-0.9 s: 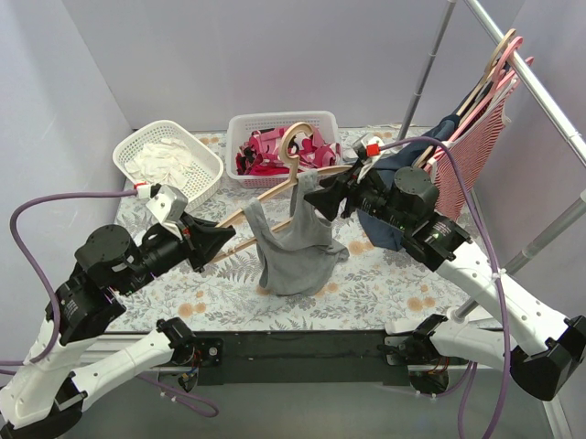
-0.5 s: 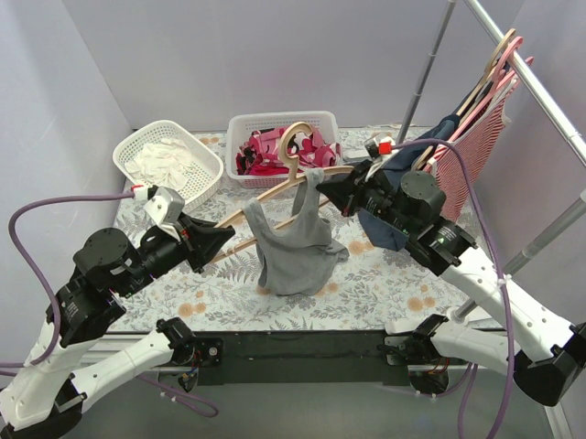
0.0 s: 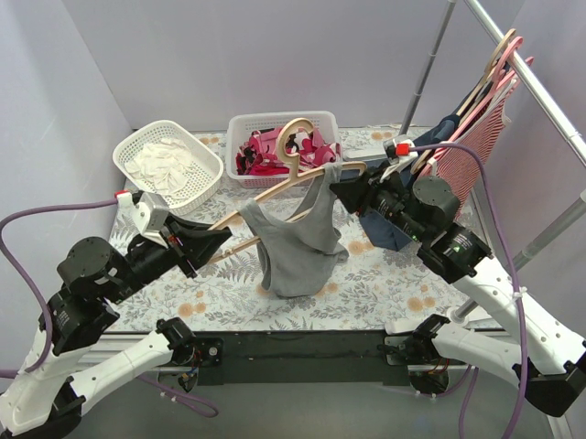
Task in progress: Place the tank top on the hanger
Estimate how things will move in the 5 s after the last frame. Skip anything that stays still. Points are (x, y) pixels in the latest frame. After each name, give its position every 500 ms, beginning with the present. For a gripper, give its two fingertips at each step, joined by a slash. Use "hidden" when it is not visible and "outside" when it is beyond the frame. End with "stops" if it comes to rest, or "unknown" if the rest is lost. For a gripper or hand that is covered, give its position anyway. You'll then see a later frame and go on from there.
grey tank top: (298, 242) (297, 229) (317, 217) (343, 213) (374, 216) (400, 218) (413, 214) (415, 210) (424, 215) (436, 216) (445, 213)
beige clothes hanger: (282, 193) (283, 177) (315, 162) (355, 155) (379, 163) (391, 163) (399, 157) (413, 153) (439, 160) (465, 164) (484, 159)
robot's left gripper: (230, 226)/(232, 229) (226, 212)/(229, 215) (223, 193)/(225, 197) (243, 187)/(245, 192) (279, 186)/(280, 190) (279, 187)/(280, 192) (296, 182)/(297, 187) (316, 172)/(318, 176) (353, 181)/(355, 185) (387, 182)/(389, 186) (407, 182)/(409, 185)
robot's right gripper: (332, 184)/(339, 181) (327, 231)/(343, 212) (281, 313)/(290, 288) (233, 313)/(247, 289) (228, 273)/(247, 255) (286, 248)/(311, 239) (307, 249)/(331, 241) (302, 270)/(323, 259) (296, 276)/(317, 264) stops

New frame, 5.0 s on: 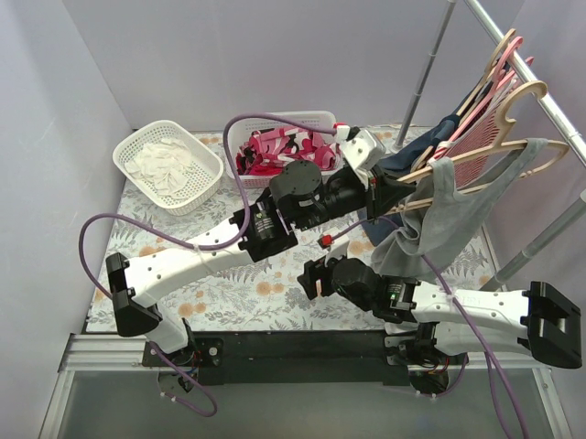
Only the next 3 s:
beige clothes hanger: (483, 159) (496, 157) (500, 155) (499, 155) (494, 153) (489, 153) (489, 153)
robot's left gripper: (413, 182)/(416, 185) (434, 183)/(438, 186) (440, 178)/(444, 181) (438, 177)/(452, 190) (393, 168)/(428, 201) (291, 197)/(326, 212) (264, 266)/(295, 267)

